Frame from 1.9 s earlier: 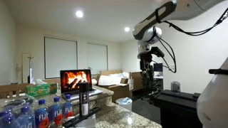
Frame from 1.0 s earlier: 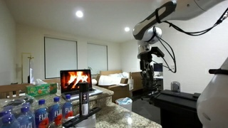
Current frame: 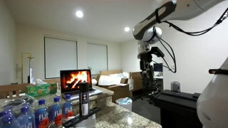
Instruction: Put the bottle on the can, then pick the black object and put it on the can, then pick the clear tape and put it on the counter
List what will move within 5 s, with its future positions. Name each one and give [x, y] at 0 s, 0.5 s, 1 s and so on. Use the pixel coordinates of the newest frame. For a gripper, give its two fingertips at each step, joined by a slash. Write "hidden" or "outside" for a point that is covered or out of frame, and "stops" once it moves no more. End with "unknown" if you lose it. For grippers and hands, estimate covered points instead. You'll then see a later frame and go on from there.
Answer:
gripper: [152, 80]/[146, 78] [152, 80]/[146, 78] [152, 80]/[146, 78] [152, 80]/[146, 78] [152, 80]/[146, 78] [152, 80]/[146, 78] [152, 80]/[146, 78] [138, 76]/[132, 75] [101, 73]/[90, 73] [74, 77]/[59, 78] [77, 67]/[61, 68]

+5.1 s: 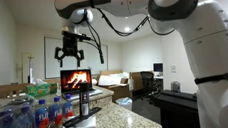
gripper: [78, 67]/[62, 67] [84, 70]/[69, 71] [87, 76]/[71, 78] [90, 77]/[74, 78] [94, 80]/[77, 81] [94, 82]/[78, 83] [93, 84]/[77, 85] [92, 84]/[76, 86] [91, 85]/[75, 87] [91, 86]/[76, 88] [88, 88]/[79, 89]

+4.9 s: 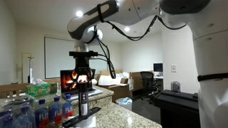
black spray can: [83, 100] [84, 92] [84, 85] [103, 81] [114, 91] [112, 95] [109, 97] [107, 96] [107, 97] [109, 98] [113, 101]
gripper: [88, 88]/[79, 89] [88, 87]/[78, 88] [90, 75]/[80, 75] [108, 72]/[101, 72] [118, 83]/[112, 83] [115, 88]/[109, 89] [112, 90]/[106, 91] [110, 90]/[104, 91] [110, 91]/[104, 92] [112, 91]/[107, 92] [116, 93]/[110, 94]

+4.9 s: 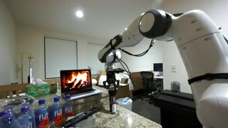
gripper: [116, 93]/[110, 94] [119, 94]/[113, 95] [119, 95]/[113, 96] [118, 95]/[112, 96] [120, 92]/[110, 94] [117, 85]/[108, 87] [105, 78]/[95, 79] [90, 86]/[78, 87] [91, 84]/[81, 87] [92, 85]/[84, 88] [94, 83]/[89, 88]

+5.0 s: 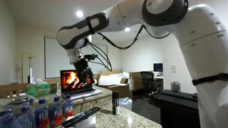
gripper: [94, 83]/[89, 88] [91, 87]/[91, 94] [80, 95]/[82, 105] [80, 90]/[82, 98] [78, 89]/[81, 97] [72, 102]/[77, 111] [74, 107]/[81, 115] [73, 115]/[82, 123] [71, 115]/[81, 122] [70, 119]/[78, 124] [72, 123]/[76, 126]

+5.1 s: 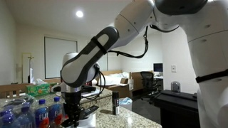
long black remote control: [80, 116] [80, 114] [82, 104] [91, 92] [104, 87] [107, 86] [111, 83] [116, 80] [118, 79] [116, 81] [114, 84]
gripper: [72, 123]/[76, 126] [71, 122]/[76, 125] [73, 112]/[78, 114] [84, 98]/[89, 100] [97, 93]/[101, 95] [100, 90]/[104, 93] [102, 89]/[106, 91] [111, 82]/[114, 83] [111, 81]/[113, 83] [110, 84]/[113, 85] [109, 87]/[111, 87]

